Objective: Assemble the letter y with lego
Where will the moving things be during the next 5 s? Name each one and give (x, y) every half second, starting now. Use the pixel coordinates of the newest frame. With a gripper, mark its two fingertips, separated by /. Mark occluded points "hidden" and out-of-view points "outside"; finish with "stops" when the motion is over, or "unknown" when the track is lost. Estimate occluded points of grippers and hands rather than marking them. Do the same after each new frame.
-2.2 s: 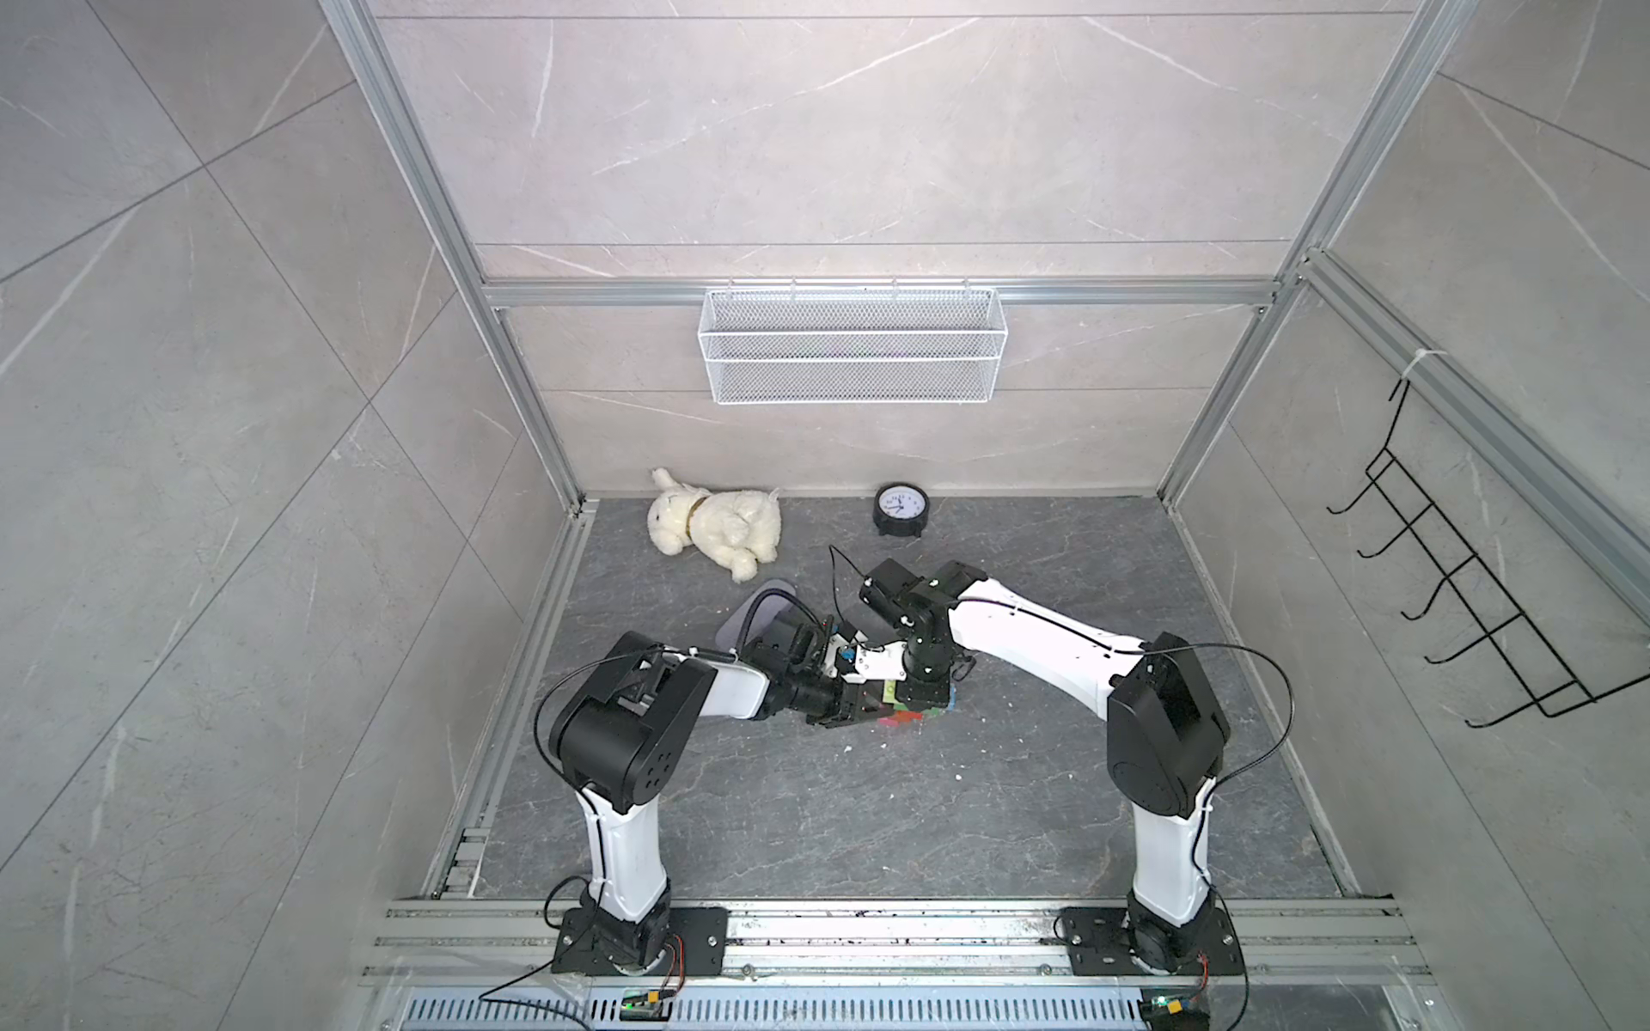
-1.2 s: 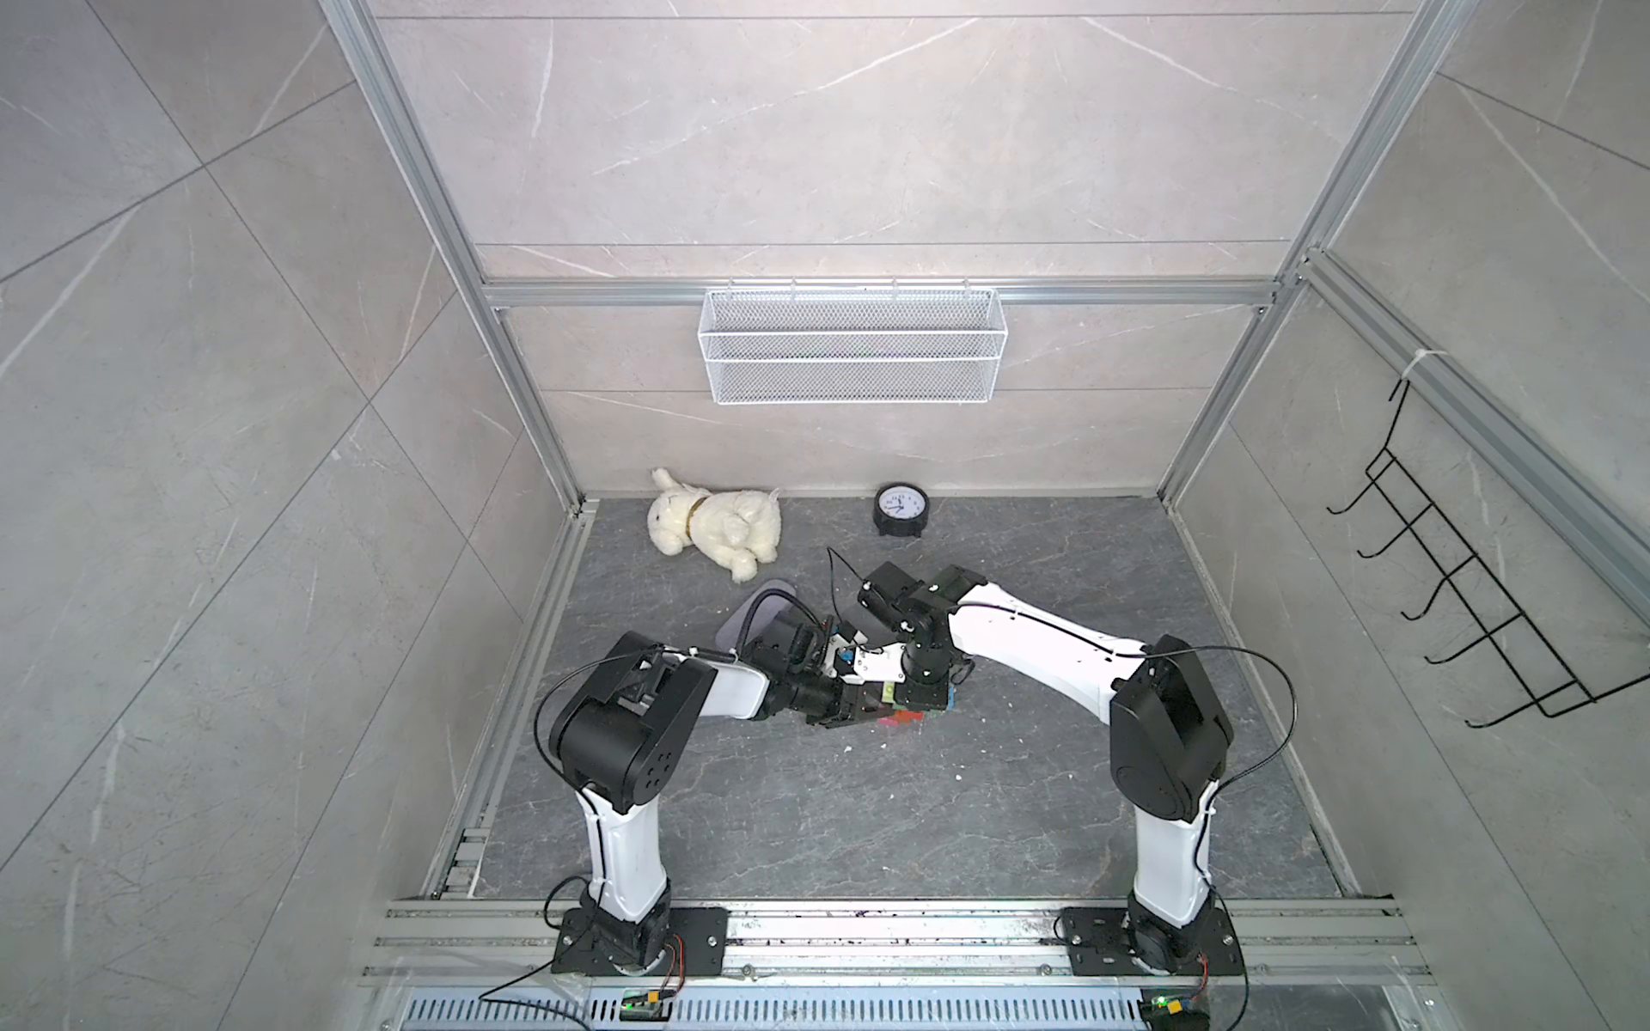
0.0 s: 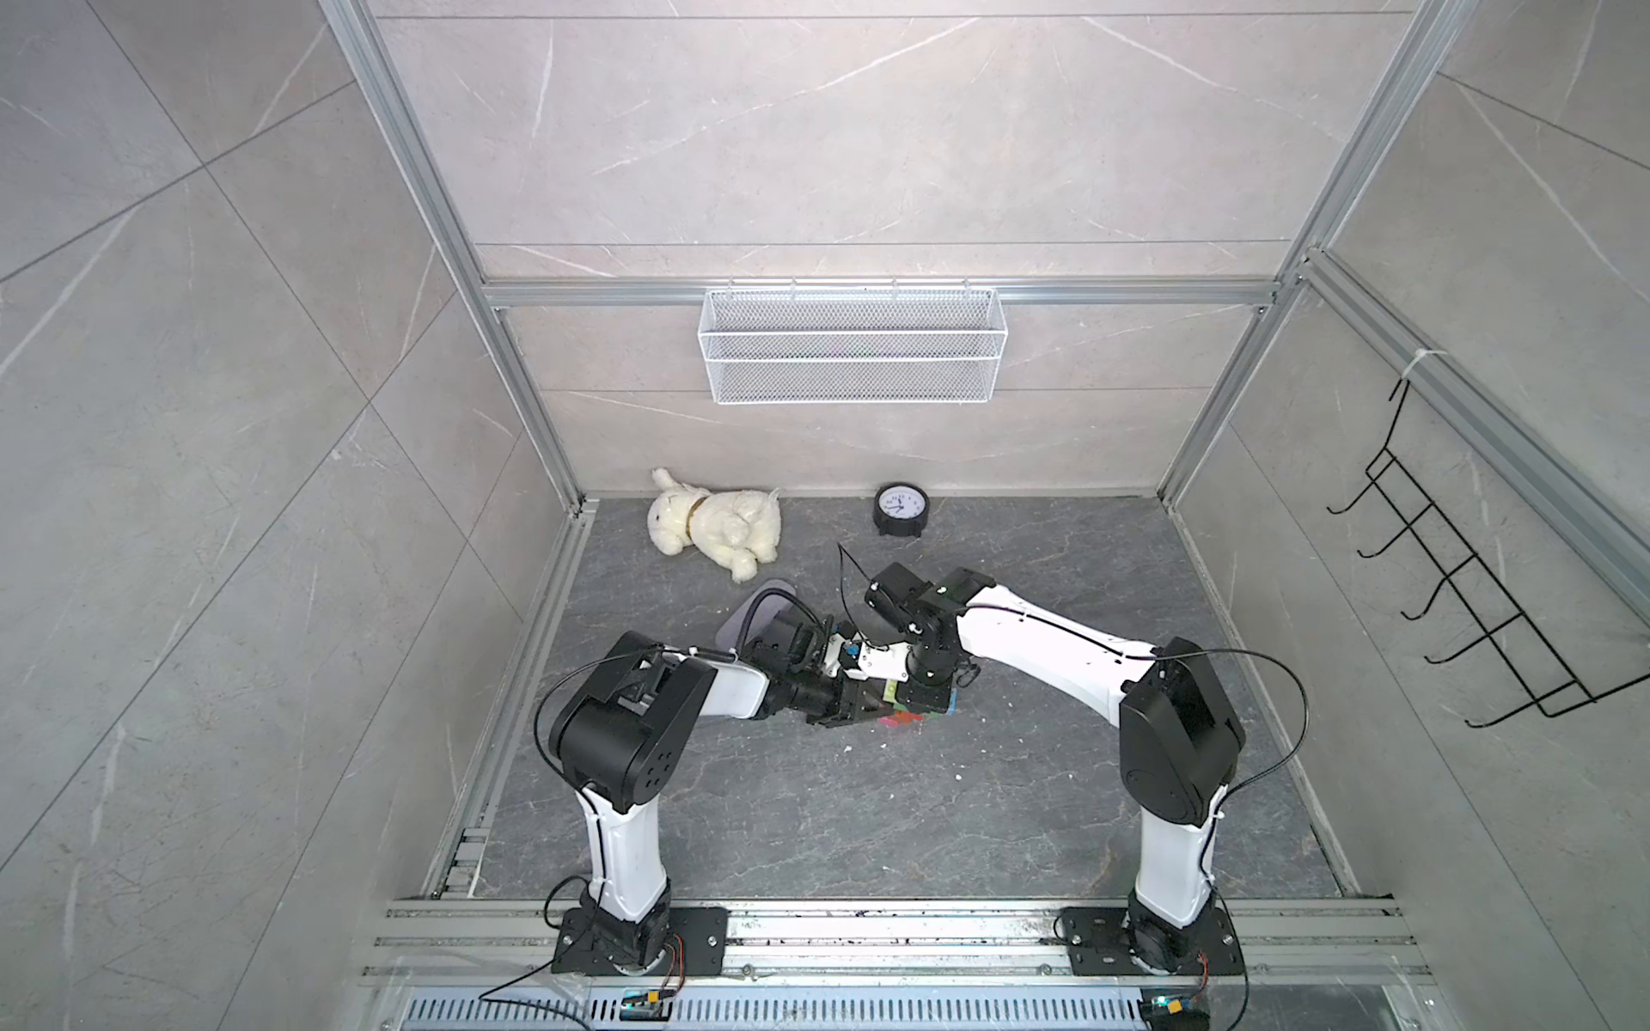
multicolored lego assembly: (907, 704) (907, 704) (907, 704) (907, 704) (907, 704) (907, 704) (907, 704) (903, 703) (896, 700) (887, 694) (877, 688)
robot's left gripper: (877, 719)/(892, 716) (877, 719)/(892, 716) (877, 719)/(892, 716) (877, 719)/(892, 716) (877, 721)/(892, 717) (877, 721)/(891, 717) (876, 721)/(892, 716) (872, 717)/(890, 711) (853, 711)/(874, 703) (822, 693)/(845, 682) (787, 594)/(818, 618)
robot's right gripper: (915, 710)/(918, 691) (915, 710)/(918, 690) (914, 711)/(917, 691) (913, 711)/(917, 691) (911, 711)/(913, 691) (910, 710)/(912, 690) (910, 709)/(912, 689) (910, 708)/(913, 688) (901, 708)/(904, 688) (894, 699)/(899, 681) (884, 694)/(895, 684)

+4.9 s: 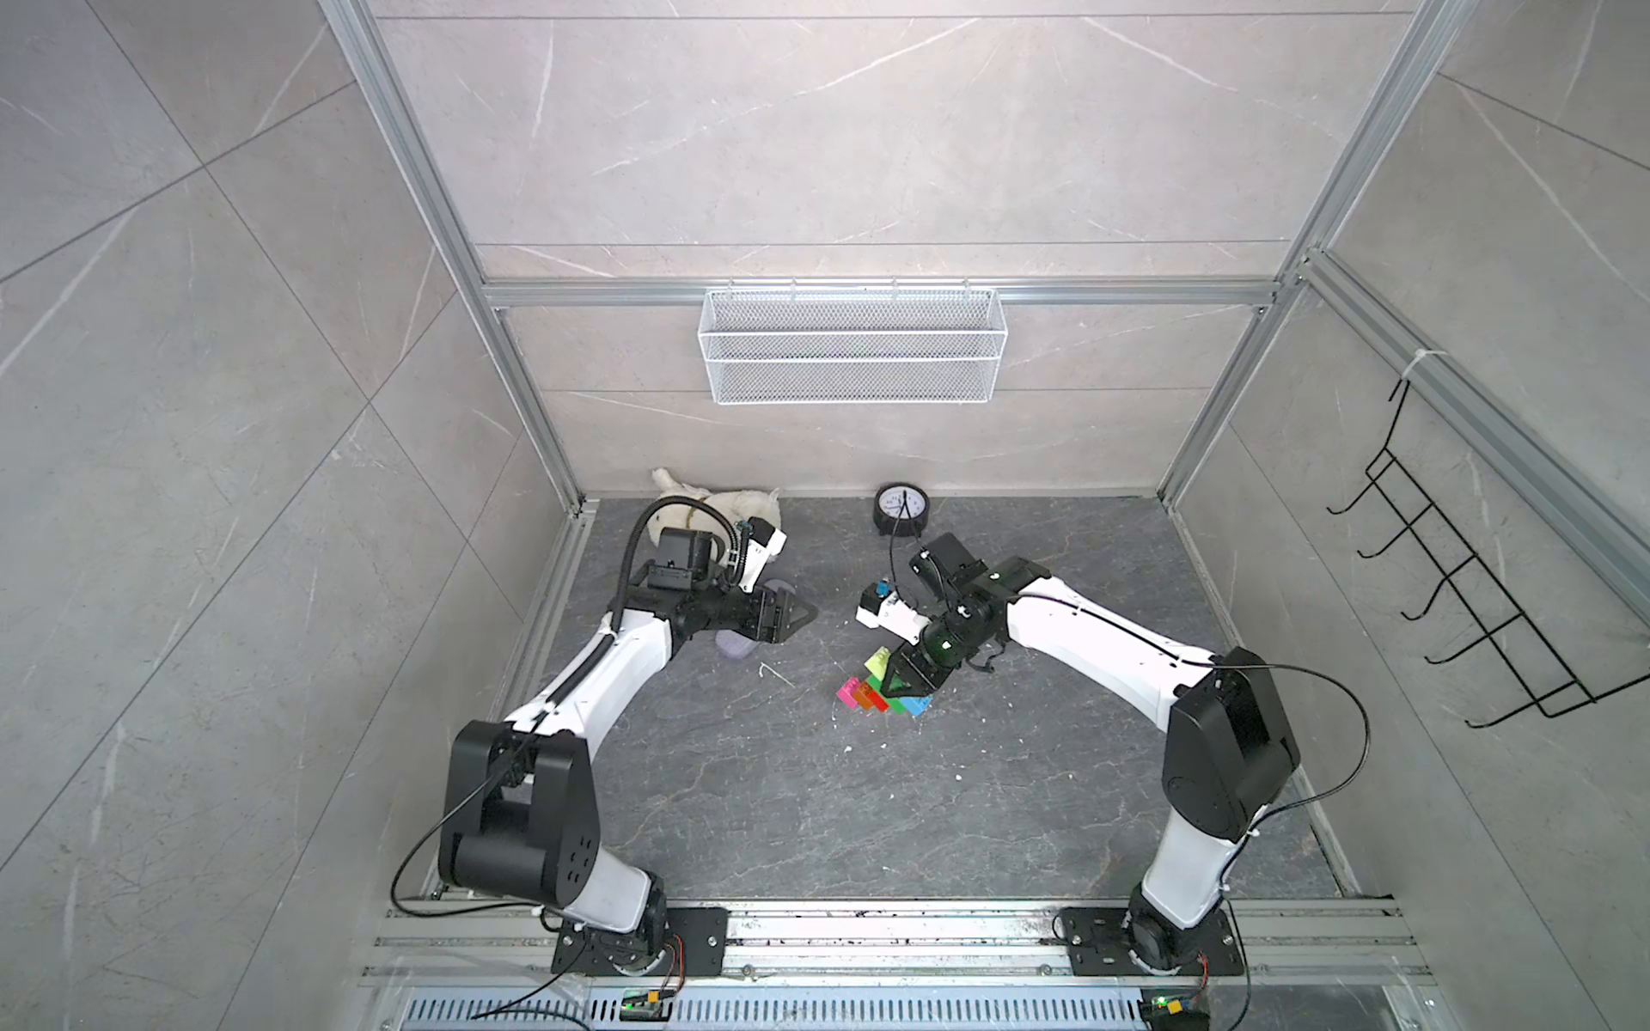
multicolored lego assembly: (879, 688) (872, 676) (866, 660) stops
robot's left gripper: (786, 603)/(818, 614) (814, 640)/(827, 694) (846, 629)/(854, 690) (857, 633)/(865, 693) (864, 633)/(870, 690) (867, 638)/(873, 684) (865, 636)/(873, 680) (858, 610)/(884, 638) (853, 629)/(892, 630) (848, 648)/(887, 641) (847, 655)/(885, 646)
robot's right gripper: (885, 692)/(895, 680) (875, 672)/(887, 669) (866, 656)/(879, 656) (864, 659)/(877, 660) (862, 658)/(874, 659) (862, 656)/(875, 658) (861, 653)/(882, 655) (919, 602)/(944, 607) (978, 612)/(1007, 621) (982, 633)/(1011, 642) (986, 643)/(1015, 652)

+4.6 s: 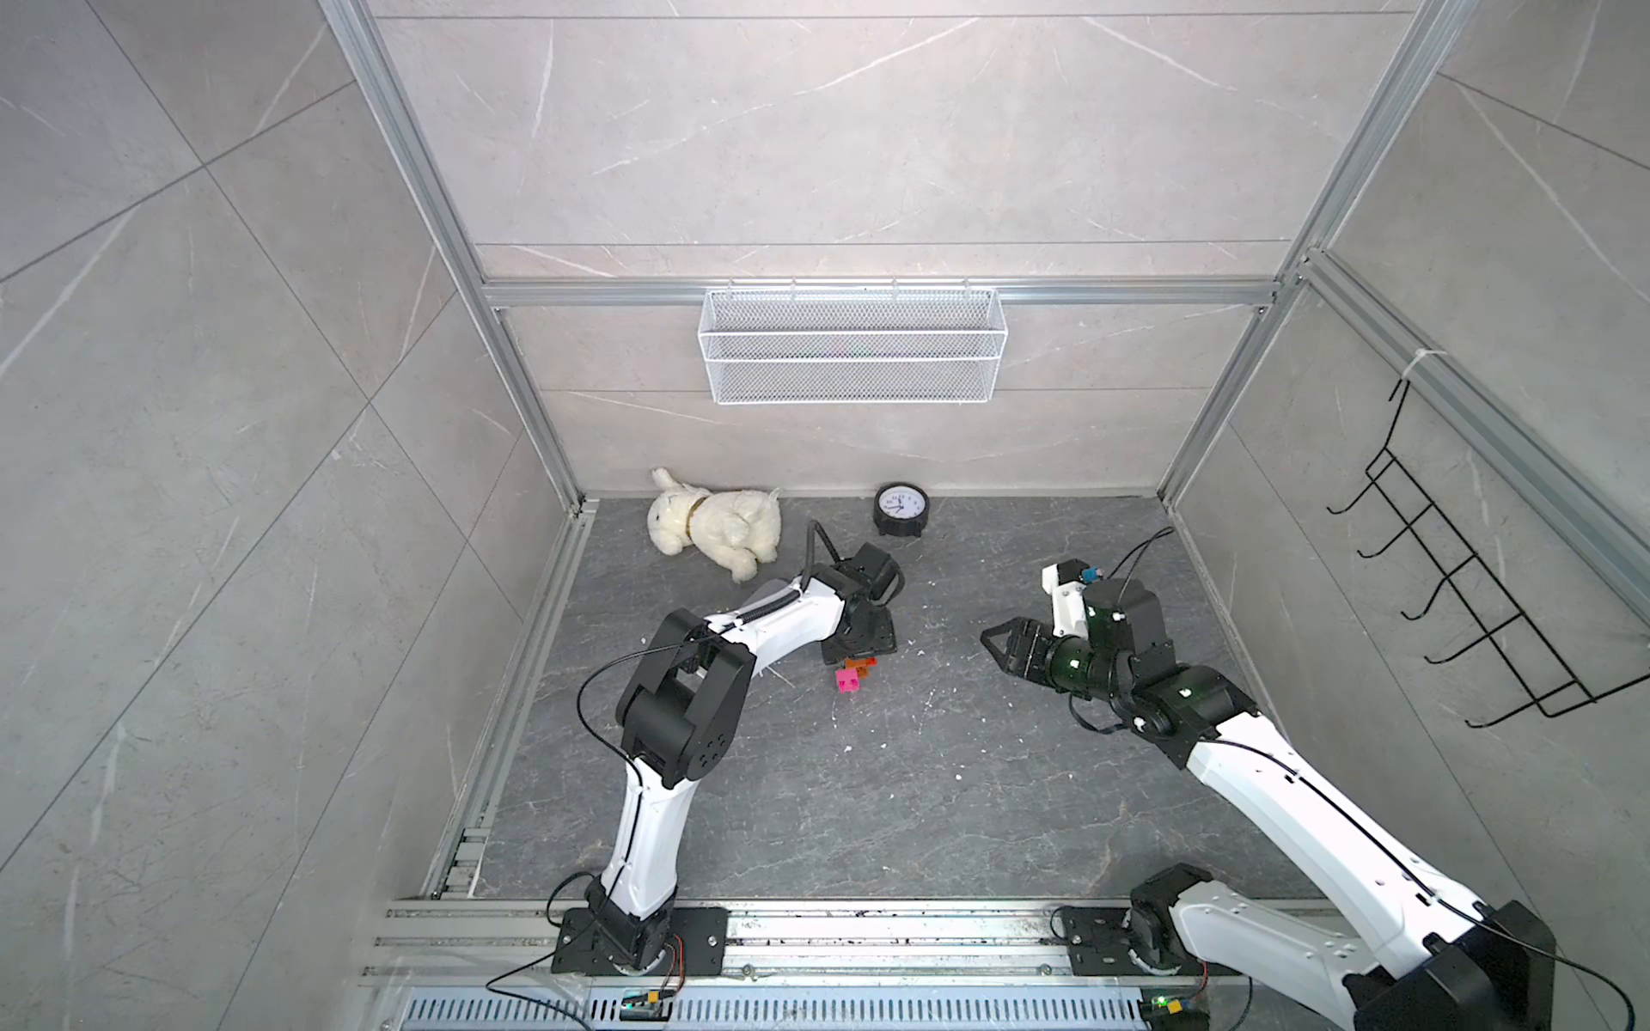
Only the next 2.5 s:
robot's left gripper: (847, 652)/(885, 644) (848, 659)/(885, 650) (834, 663)/(891, 652) (700, 619)/(760, 608) (633, 681)/(694, 672) (622, 657)/(684, 646)
robot's right gripper: (983, 635)/(1011, 645) (987, 647)/(1016, 656) (988, 648)/(1017, 656) (1022, 627)/(1084, 636) (1047, 668)/(1109, 671) (1030, 634)/(1088, 629)

